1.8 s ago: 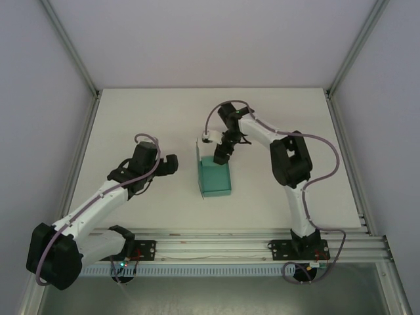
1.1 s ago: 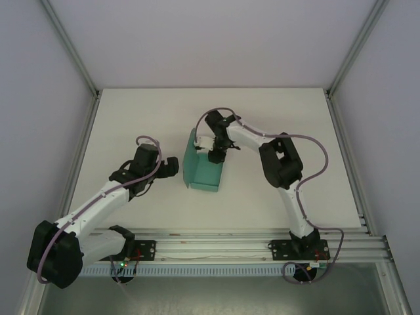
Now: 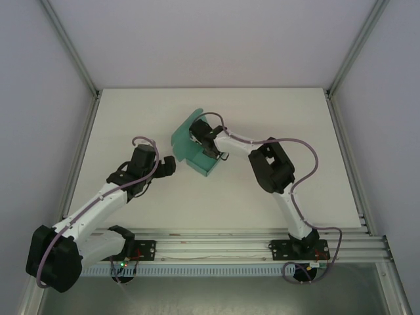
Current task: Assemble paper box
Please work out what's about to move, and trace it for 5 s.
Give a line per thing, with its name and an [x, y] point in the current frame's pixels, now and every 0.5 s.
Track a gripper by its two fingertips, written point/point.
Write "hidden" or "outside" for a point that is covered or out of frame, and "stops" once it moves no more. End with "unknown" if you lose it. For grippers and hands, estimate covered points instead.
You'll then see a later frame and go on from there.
green paper box: [197, 146] [204, 146] [207, 146] [209, 145] [210, 144] [209, 144] [207, 146] [210, 146] [214, 146] [217, 147] [219, 148]
left gripper: [175, 162]/[174, 169] [173, 159]/[172, 167] [174, 161]/[173, 168] [175, 161]/[174, 169] [177, 161]/[176, 169] [184, 154]/[182, 163] [189, 141]/[185, 151] [190, 143]/[186, 153] [191, 144]/[186, 155] [193, 145]/[187, 155] [199, 143]/[193, 151]
right gripper: [206, 152]/[213, 157] [213, 154]/[219, 161] [216, 148]/[221, 157] [219, 145]/[223, 154] [223, 148]/[227, 158] [221, 150]/[225, 160] [216, 153]/[222, 162] [219, 154]/[224, 163] [222, 155]/[227, 164] [225, 155]/[229, 163] [229, 147]/[235, 155]

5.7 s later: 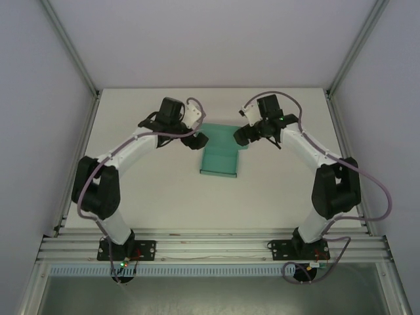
left gripper: [207, 140]/[200, 146] [203, 138]/[197, 142] [195, 147]/[190, 152] [187, 156]/[184, 162] [182, 160]/[179, 167] [183, 160]/[181, 168] [199, 148]/[193, 157] [209, 138]/[202, 148] [210, 136]/[203, 146] [209, 134]/[203, 145] [198, 137]/[193, 148]
right gripper: [236, 136]/[242, 143] [241, 140]/[247, 147] [240, 148]/[245, 154] [240, 155]/[244, 162] [237, 160]/[241, 168] [236, 162]/[238, 170] [234, 157]/[236, 167] [229, 155]/[232, 166] [224, 157]/[228, 168] [222, 157]/[226, 168] [227, 160]/[231, 172]

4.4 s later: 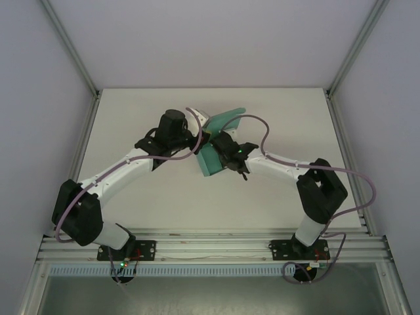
green paper box: [220, 142] [222, 150] [225, 154] [224, 154] [222, 154] [221, 154] [221, 151] [221, 148] [222, 142] [220, 147] [218, 153]
left gripper: [211, 134]/[205, 144] [200, 136]/[195, 147] [190, 145]/[186, 156] [195, 144]/[189, 153] [200, 143]/[193, 151] [203, 142]/[196, 149] [203, 139]/[196, 146] [204, 135]/[198, 143] [211, 130]/[208, 139] [209, 141]/[208, 150] [212, 152]/[210, 161]
right gripper: [220, 156]/[225, 167] [226, 160]/[230, 171] [228, 163]/[232, 175] [231, 156]/[237, 166] [234, 148]/[241, 157] [237, 142]/[245, 149] [240, 139]/[248, 147] [241, 136]/[248, 144] [236, 129]/[236, 139] [229, 141]/[230, 152] [227, 151]/[229, 163]

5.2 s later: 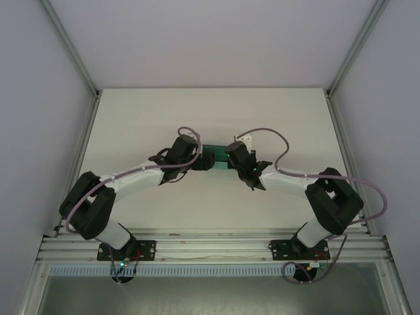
green paper box: [218, 157] [215, 159] [215, 161] [215, 161] [217, 161] [217, 162] [214, 163] [214, 161] [219, 157] [228, 158] [230, 159]
left gripper: [214, 157]/[211, 165] [200, 131]/[198, 140] [205, 138]/[201, 145] [205, 148]/[201, 153] [205, 152]/[201, 157] [202, 153]/[198, 159] [198, 153]/[194, 159] [199, 150]/[194, 157] [205, 145]/[201, 158] [206, 146]/[214, 178] [213, 147]/[216, 173]
right gripper: [228, 155]/[230, 167] [224, 160]/[227, 173] [225, 166]/[228, 178] [228, 169]/[231, 180] [231, 169]/[235, 181] [231, 163]/[236, 173] [227, 154]/[234, 163] [223, 151]/[235, 163] [229, 147]/[240, 161] [237, 146]/[246, 163] [236, 147]/[245, 167]

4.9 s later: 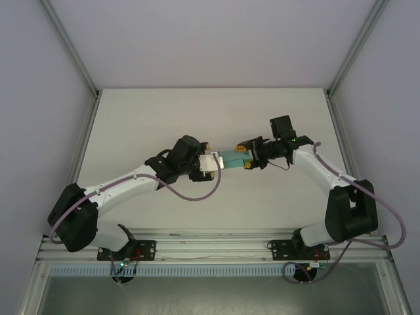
green paper box: [230, 159] [230, 156] [225, 168] [222, 176] [223, 175] [224, 174] [224, 173] [223, 172] [222, 173] [221, 174] [219, 176]
left gripper: [212, 146]/[216, 175] [215, 149]/[217, 167] [213, 161]/[212, 179] [212, 168]/[209, 185] [213, 168]/[209, 184] [213, 167]/[209, 182] [213, 166]/[209, 182] [213, 165]/[208, 181] [211, 166]/[207, 181] [208, 169]/[203, 181] [205, 171]/[200, 182]
right gripper: [237, 148]/[245, 166] [234, 142]/[242, 170] [250, 137]/[255, 152] [256, 139]/[260, 146] [248, 151]/[253, 158] [241, 161]/[248, 168] [241, 160]/[246, 169] [240, 160]/[244, 171] [240, 161]/[242, 173] [238, 165]/[240, 177] [237, 168]/[239, 181]

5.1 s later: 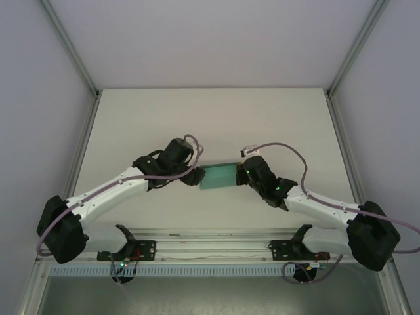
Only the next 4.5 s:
left gripper: [205, 172]/[199, 182] [204, 167]/[200, 178] [204, 163]/[201, 175] [206, 167]/[203, 181] [207, 169]/[204, 183] [205, 169]/[204, 184] [209, 179]/[204, 189] [205, 163]/[201, 175] [203, 168]/[199, 178] [204, 167]/[200, 177]
right gripper: [237, 169]/[238, 182] [233, 170]/[235, 183] [229, 171]/[231, 184] [235, 171]/[233, 186] [233, 171]/[236, 184] [234, 164]/[237, 176] [235, 167]/[238, 179] stops

